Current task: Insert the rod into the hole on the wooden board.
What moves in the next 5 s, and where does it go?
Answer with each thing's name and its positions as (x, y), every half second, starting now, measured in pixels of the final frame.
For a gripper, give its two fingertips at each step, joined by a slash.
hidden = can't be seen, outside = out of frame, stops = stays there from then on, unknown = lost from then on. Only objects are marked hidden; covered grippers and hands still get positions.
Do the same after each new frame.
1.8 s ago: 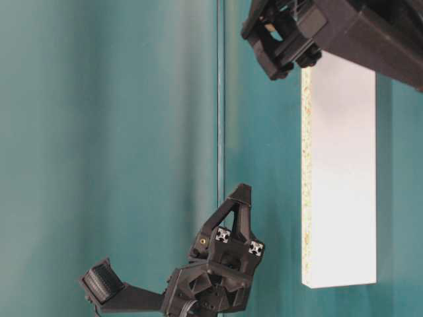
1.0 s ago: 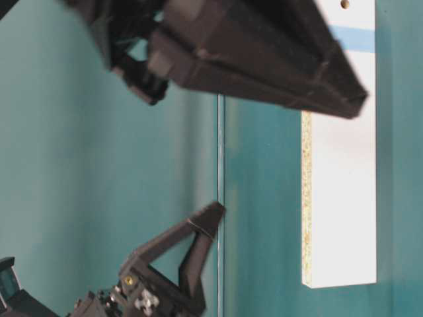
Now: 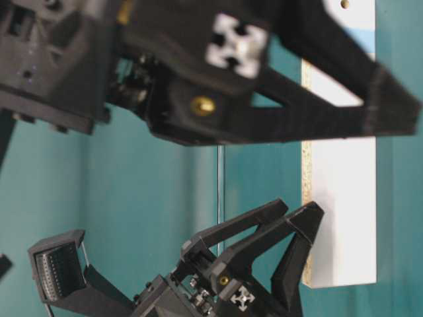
left gripper: (319, 207)/(283, 203) (321, 215)/(287, 210) (324, 222)/(291, 216) (326, 224)/(293, 218) (327, 225)/(293, 219) (327, 225)/(293, 219) (327, 225)/(293, 219) (330, 226)/(295, 220) (336, 230)/(299, 223) (341, 234)/(303, 227) (345, 238)/(305, 229)
right gripper: (418, 119)/(405, 120) (421, 166)/(415, 163) (422, 217)/(422, 208) (422, 247)/(422, 234) (422, 247)/(422, 236) (422, 244)/(422, 236) (422, 244)/(422, 237) (422, 247)/(422, 243) (422, 248)/(422, 244) (422, 259)/(422, 256) (364, 265)/(359, 260)

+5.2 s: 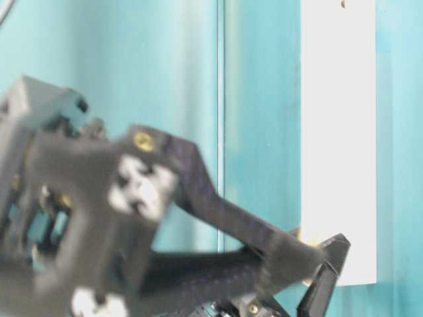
small wooden dowel rod: (308, 246) (191, 206) (166, 123) (180, 99) (196, 77) (214, 54) (242, 35) (255, 37) (264, 41) (274, 40) (284, 39)
left gripper: (346, 238)/(305, 230) (344, 236)/(306, 228) (372, 188)/(317, 193) (373, 160)/(323, 170) (364, 162)/(333, 169) (364, 153)/(337, 161) stops
right gripper: (320, 263)/(311, 258) (176, 225)/(173, 218) (149, 139)/(146, 136) (163, 112)/(159, 111) (180, 89)/(176, 89) (198, 65)/(193, 66) (228, 45)/(222, 47) (242, 46)/(236, 48) (251, 50)/(246, 51) (261, 48)/(256, 50) (270, 47)/(265, 49)

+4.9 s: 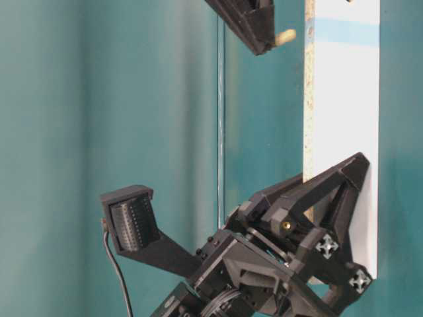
small wooden dowel rod: (282, 38) (289, 40) (296, 39) (300, 38) (301, 37) (299, 37) (300, 31) (305, 32) stops
right gripper: (269, 47)/(264, 48) (277, 49)/(271, 50) (284, 48)/(278, 50) (288, 48)/(283, 50) (290, 48)/(284, 50) (288, 46)/(283, 47) (289, 32)/(284, 34) (298, 34)/(292, 36) (303, 34)/(297, 36) (305, 33)/(298, 36) (331, 16)/(304, 23)

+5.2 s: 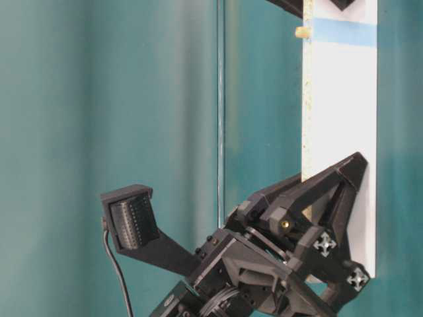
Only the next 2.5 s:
left gripper: (363, 156)/(337, 164) (365, 156)/(332, 164) (374, 164)/(315, 171) (351, 185)/(304, 187) (298, 184)/(265, 183) (258, 244)/(232, 233)
right gripper: (343, 9)/(307, 17) (310, 8)/(289, 24) (284, 9)/(266, 24) (280, 7)/(262, 20) (260, 0)/(246, 0) outside

